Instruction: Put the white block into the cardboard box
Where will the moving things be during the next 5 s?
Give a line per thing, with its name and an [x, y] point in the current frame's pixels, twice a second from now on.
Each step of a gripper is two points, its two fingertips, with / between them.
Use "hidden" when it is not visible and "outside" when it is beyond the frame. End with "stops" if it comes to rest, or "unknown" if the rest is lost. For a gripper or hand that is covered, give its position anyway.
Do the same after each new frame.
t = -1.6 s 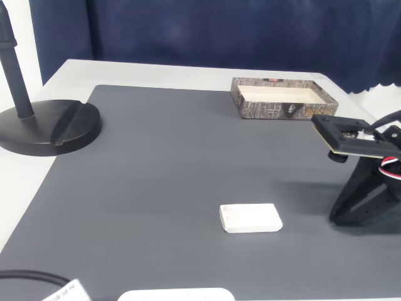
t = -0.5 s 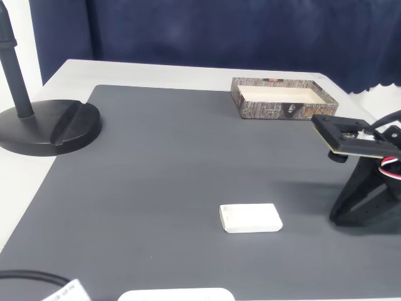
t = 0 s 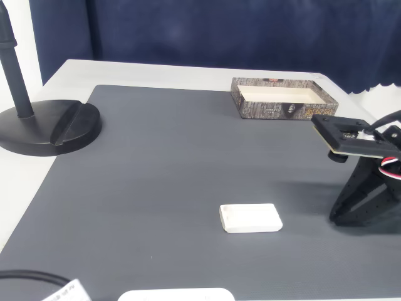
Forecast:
black robot gripper: [331, 218]/[336, 223] [331, 218]/[336, 223] [330, 215]/[335, 220] [321, 199]/[326, 204] [313, 183]/[318, 188] [294, 182]/[298, 186] [274, 184]/[278, 190] [265, 186]/[270, 199] [256, 188]/[262, 208] [252, 186]/[262, 212] [250, 182]/[263, 215]

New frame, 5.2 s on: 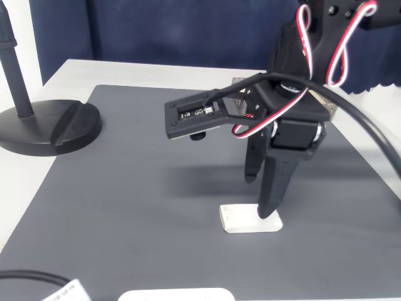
white block: [251, 218] [251, 218] [251, 218] [251, 218] [251, 218] [251, 218] [251, 218] [251, 218] [253, 216] [257, 201] [270, 149]
black robot gripper: [249, 181]/[263, 216] [250, 183]/[269, 223] [248, 189]/[268, 230] [243, 196]/[263, 237] [238, 198]/[258, 238] [236, 200]/[254, 239] [237, 203]/[254, 240] [239, 204]/[255, 236] [246, 203]/[259, 232] [251, 187]/[262, 214] [267, 137]/[273, 160]

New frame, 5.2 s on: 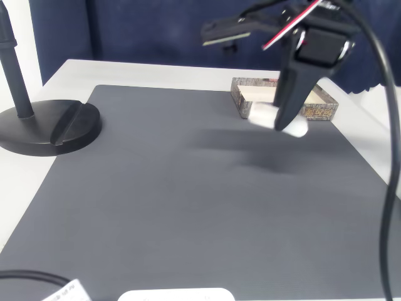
white block: [278, 120] [292, 92] [299, 76] [293, 79] [288, 83] [283, 88] [279, 92] [276, 95] [275, 96] [274, 98] [273, 100]
black robot gripper: [276, 108]/[279, 129] [292, 84]/[291, 99] [299, 71]/[297, 82] [294, 72]/[294, 85] [288, 76]/[290, 89] [282, 80]/[286, 94] [276, 84]/[281, 98] [273, 86]/[280, 100] [272, 88]/[279, 101] [269, 82]/[278, 98] [267, 74]/[277, 94]

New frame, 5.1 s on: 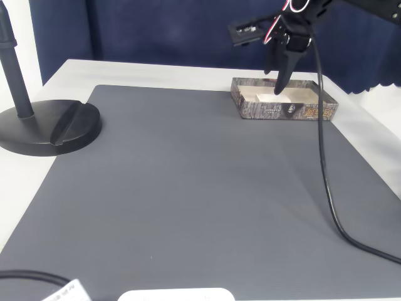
black robot gripper: [266, 73]/[277, 93] [280, 82]/[286, 96] [294, 91]/[295, 99] [306, 122]/[308, 128] [318, 157]/[322, 163] [317, 181]/[323, 186] [312, 191]/[318, 197] [312, 196]/[317, 202] [312, 202]/[317, 207] stops

